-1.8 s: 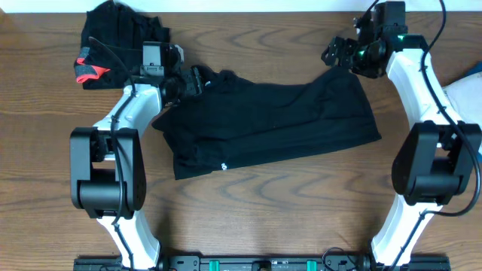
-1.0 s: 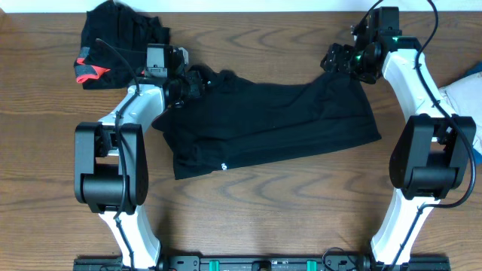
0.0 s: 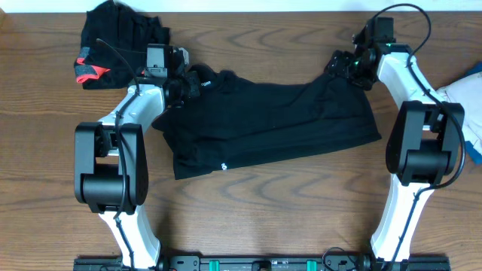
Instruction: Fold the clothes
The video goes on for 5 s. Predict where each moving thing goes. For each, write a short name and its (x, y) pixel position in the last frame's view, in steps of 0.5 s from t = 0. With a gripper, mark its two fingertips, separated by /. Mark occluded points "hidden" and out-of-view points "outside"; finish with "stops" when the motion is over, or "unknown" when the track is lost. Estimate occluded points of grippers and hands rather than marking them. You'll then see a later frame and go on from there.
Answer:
black garment with white logo: (269, 123) (269, 123) (269, 123) (269, 123) (269, 124) (270, 126) (272, 128) (274, 130) stops
robot's left gripper: (198, 86)/(198, 86) (198, 86)/(198, 86) (198, 88)/(199, 88) (201, 91)/(201, 91) (199, 99)/(199, 99) (192, 103)/(193, 103) (191, 121)/(191, 121) (184, 135)/(185, 134) (182, 141)/(183, 140) (171, 148)/(181, 143) (162, 137)/(184, 128)
robot's right gripper: (327, 70)/(351, 80) (329, 69)/(346, 77) (337, 72)/(337, 72) (347, 75)/(347, 75) (353, 78)/(353, 78) (369, 82)/(369, 82) (373, 83)/(373, 83) (379, 84)/(379, 84) (379, 86)/(379, 86) (373, 87)/(388, 94) (357, 68)/(385, 74)

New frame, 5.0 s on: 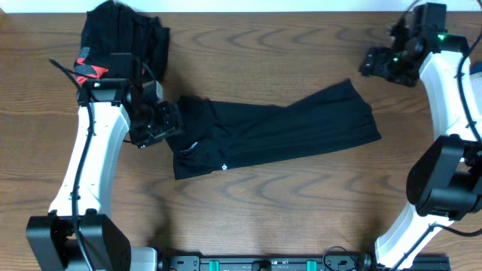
black garment with white logo: (274, 132) (274, 132) (273, 133) (273, 134) (273, 134) (273, 134) (272, 134) (267, 136) (263, 137) (257, 139) (249, 140)
robot's left gripper: (162, 137)/(184, 128) (193, 122)/(194, 122) (197, 144)/(197, 144) (180, 157)/(180, 157) (159, 141)/(160, 140) (149, 141)/(170, 135) (149, 142)/(168, 135) (155, 133)/(170, 126) (166, 133)/(166, 133) (150, 146)/(151, 145) (126, 151)/(144, 145)
robot's right gripper: (357, 68)/(385, 74) (322, 72)/(322, 72) (321, 75)/(321, 75) stops

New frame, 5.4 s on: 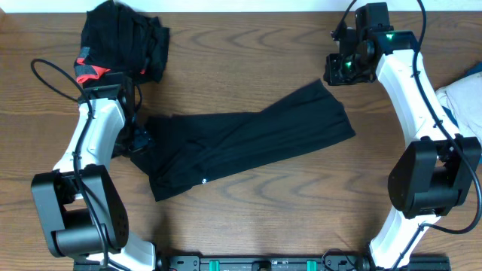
black garment with white logo: (242, 141) (242, 141) (242, 141) (242, 141) (244, 140) (247, 137) (278, 132) (297, 135) (299, 137) (286, 136) (279, 136)
robot's left gripper: (103, 168)/(137, 154) (113, 151)/(148, 132) (120, 146)/(155, 127) (121, 146)/(156, 127) (121, 146)/(156, 127) (121, 146)/(156, 127) (124, 146)/(158, 127) (153, 141)/(186, 125) (160, 137)/(193, 123) stops
robot's right gripper: (327, 77)/(332, 77) (342, 100)/(365, 100) (334, 115)/(351, 113) (329, 119)/(344, 118) (325, 123)/(332, 123) (336, 120)/(336, 120) (381, 125)/(381, 125) (400, 138)/(400, 138) (411, 128)/(411, 128) (358, 118)/(358, 118) (316, 125)/(330, 125)

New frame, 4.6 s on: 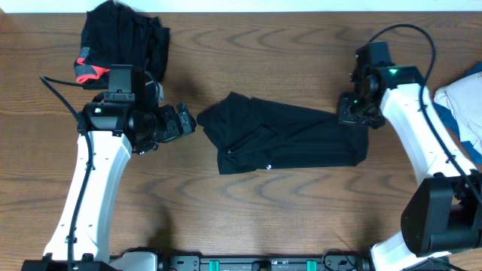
robot's right gripper: (347, 119)/(347, 119) (303, 129)/(334, 129) (325, 110)/(363, 113) (314, 119)/(340, 123) (320, 123)/(331, 125) (306, 118)/(306, 118) (280, 115)/(304, 119) (295, 115)/(322, 118) (297, 131)/(298, 131) (297, 145)/(297, 145) (291, 113)/(325, 114)

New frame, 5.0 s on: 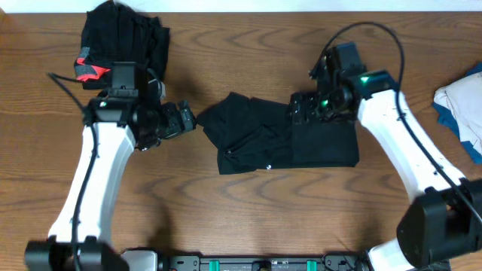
black garment with white logo: (279, 134) (279, 134) (281, 134) (285, 134) (291, 136) (265, 135) (250, 132) (254, 129) (267, 130) (276, 131) (276, 131)
robot's left gripper: (162, 135)/(195, 121) (185, 128)/(212, 115) (202, 128)/(224, 114) (218, 133)/(240, 120) (229, 133)/(231, 132) (201, 137)/(201, 137) (183, 119)/(184, 119) (205, 113)/(205, 113) (252, 109)/(252, 109) (272, 110)/(292, 111) (231, 104)/(267, 100)
robot's right gripper: (289, 113)/(323, 115) (312, 119)/(349, 120) (313, 120)/(349, 121) (313, 119)/(349, 120) (313, 119)/(349, 120) (315, 120)/(352, 120) (317, 119)/(354, 119) (317, 114)/(354, 114) (332, 107)/(368, 112) (330, 107)/(366, 113) (319, 104)/(352, 110)

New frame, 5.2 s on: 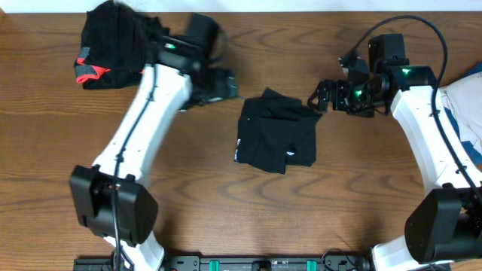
black garment with white logo: (276, 132) (276, 132) (276, 132) (276, 132) (278, 132) (283, 135) stops
robot's left gripper: (191, 102)/(226, 92) (158, 101)/(194, 87) (156, 103)/(192, 89) (156, 103)/(191, 89) (156, 103)/(191, 89) (156, 103)/(192, 89) (151, 102)/(187, 89) (140, 101)/(177, 89) stops
robot's right gripper: (308, 100)/(339, 105) (268, 116)/(295, 107) (276, 131)/(294, 122) (295, 134)/(297, 133) (317, 146)/(317, 146) (324, 149)/(332, 147) (287, 108)/(290, 107) (261, 112)/(266, 112) (251, 109)/(258, 109) (266, 136)/(275, 138) (284, 141)/(293, 145)

